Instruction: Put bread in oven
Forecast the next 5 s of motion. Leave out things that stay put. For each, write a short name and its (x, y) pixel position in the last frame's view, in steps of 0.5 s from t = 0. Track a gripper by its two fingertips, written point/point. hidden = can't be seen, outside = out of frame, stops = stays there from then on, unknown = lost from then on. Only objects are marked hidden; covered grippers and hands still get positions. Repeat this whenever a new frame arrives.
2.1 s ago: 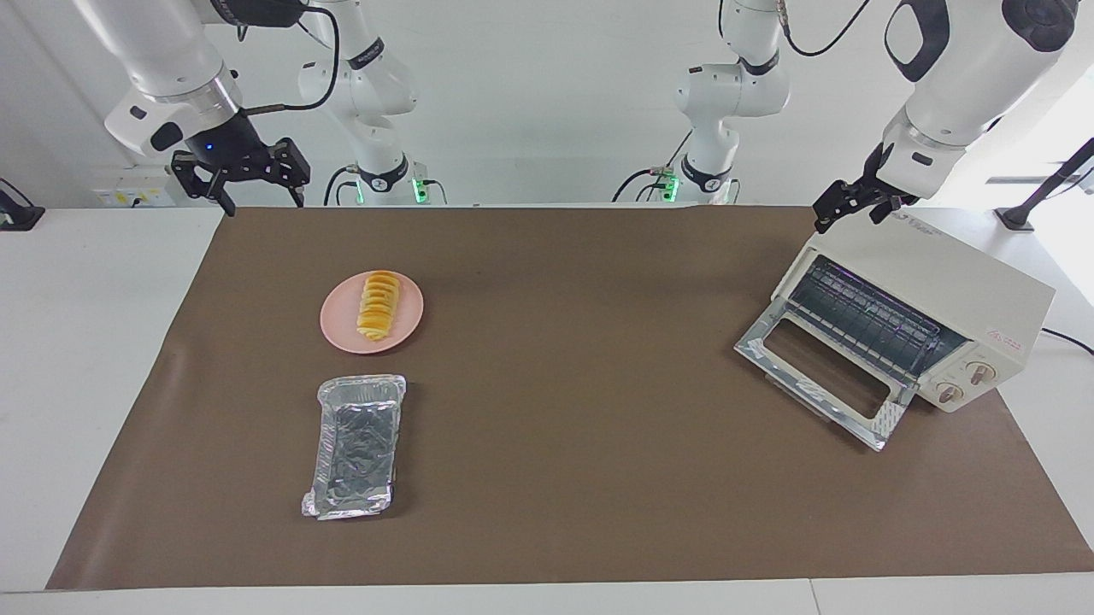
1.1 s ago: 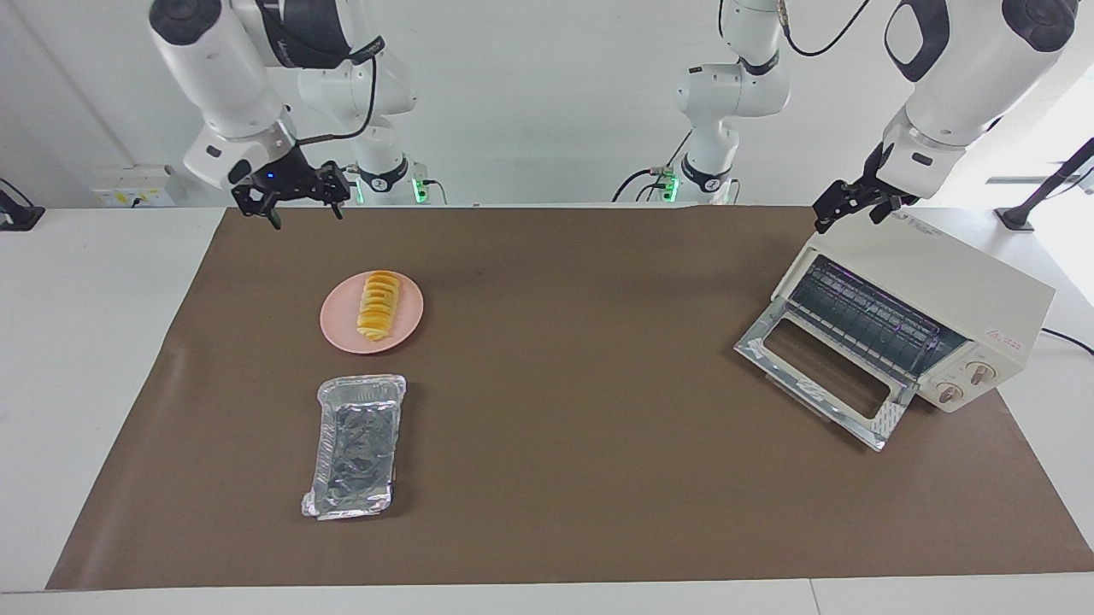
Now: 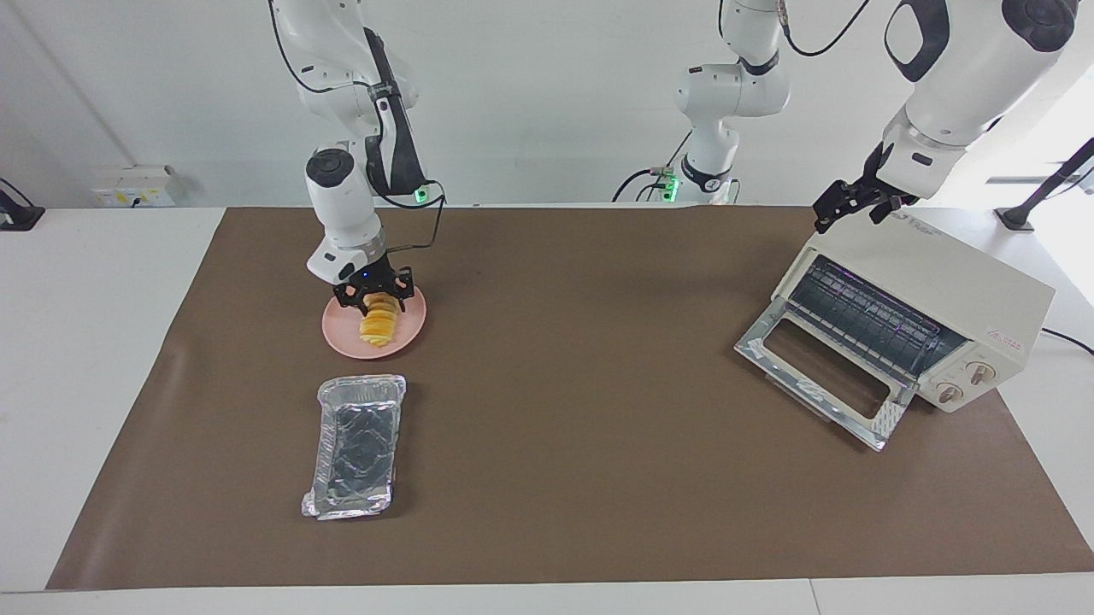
yellow ridged bread: (380, 311) (377, 314) (357, 322) (350, 367) (359, 434) (365, 452) (363, 451) (364, 451) (361, 451) (358, 432) (377, 405)
foil tray: (357, 446) (357, 446) (357, 446) (357, 446) (357, 446) (357, 446) (356, 446) (357, 446) (353, 446) (352, 427) (370, 402)
robot's right gripper: (367, 315)/(403, 309) (379, 314)/(388, 313) (347, 320)/(352, 319) (343, 407)/(348, 405) (358, 454)/(363, 452) (313, 437)/(355, 429) (276, 463)/(317, 452) (284, 460)/(329, 446) (300, 463)/(328, 454) (316, 441)/(317, 441) (402, 384)/(403, 384)

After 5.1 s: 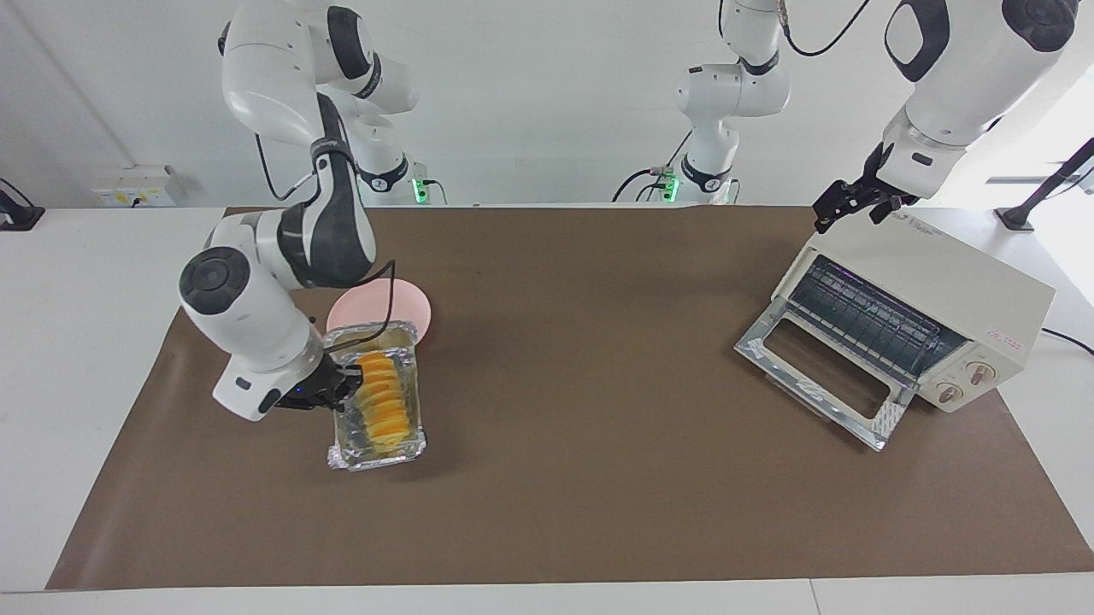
yellow ridged bread: (381, 400) (564, 357) (599, 366) stops
foil tray: (374, 396) (563, 352) (599, 359) stops
robot's left gripper: (824, 229)/(875, 218) (824, 229)/(875, 218) (824, 229)/(875, 218) (824, 229)/(875, 218) (824, 229)/(875, 218) (824, 229)/(875, 218) (807, 233)/(861, 226) (672, 287)/(727, 283) (571, 362)/(622, 353) (546, 365)/(586, 356) (550, 354)/(578, 349)
robot's right gripper: (447, 372)/(448, 371) (560, 360)/(561, 360) (566, 359)/(576, 358) (518, 348)/(567, 346) (347, 319)/(408, 311) (247, 231)/(313, 226) (240, 197)/(306, 193) stops

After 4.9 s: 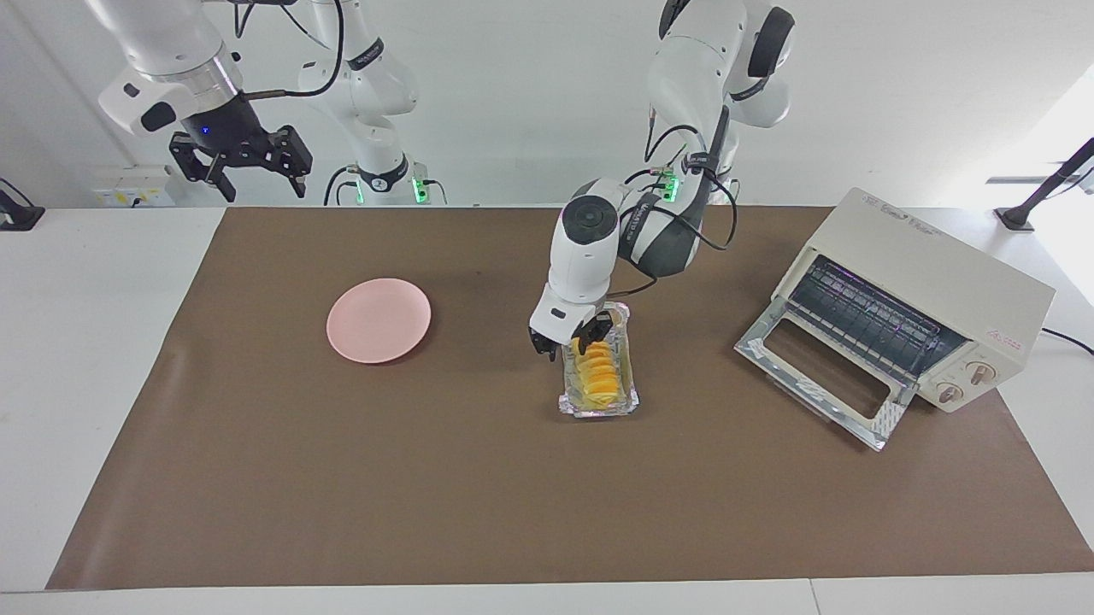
yellow ridged bread: (595, 367) (595, 367) (596, 366) (598, 364) (672, 360) (835, 359) (873, 349) (865, 338) (864, 329) stops
foil tray: (595, 359) (595, 359) (596, 358) (598, 357) (672, 356) (836, 354) (878, 345) (869, 332) (868, 323) stops
robot's left gripper: (551, 357)/(579, 352) (542, 344)/(570, 340) (549, 348)/(566, 344) (563, 349)/(564, 348) (609, 352)/(610, 352) (794, 365)/(794, 364) (838, 356)/(839, 355) (826, 343)/(826, 343) (833, 332)/(833, 331) stops

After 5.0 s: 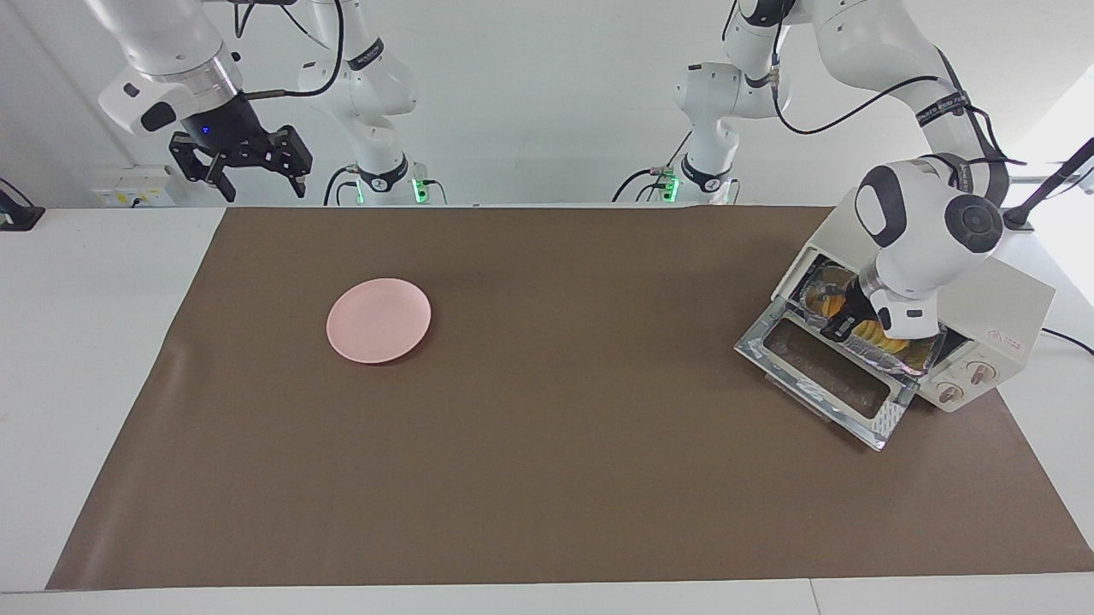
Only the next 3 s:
robot's left gripper: (830, 335)/(838, 324) (830, 349)/(860, 318) (879, 316)/(922, 291) (889, 209)/(945, 199) (865, 211)/(921, 203) (858, 217)/(912, 211) (849, 220)/(904, 215)

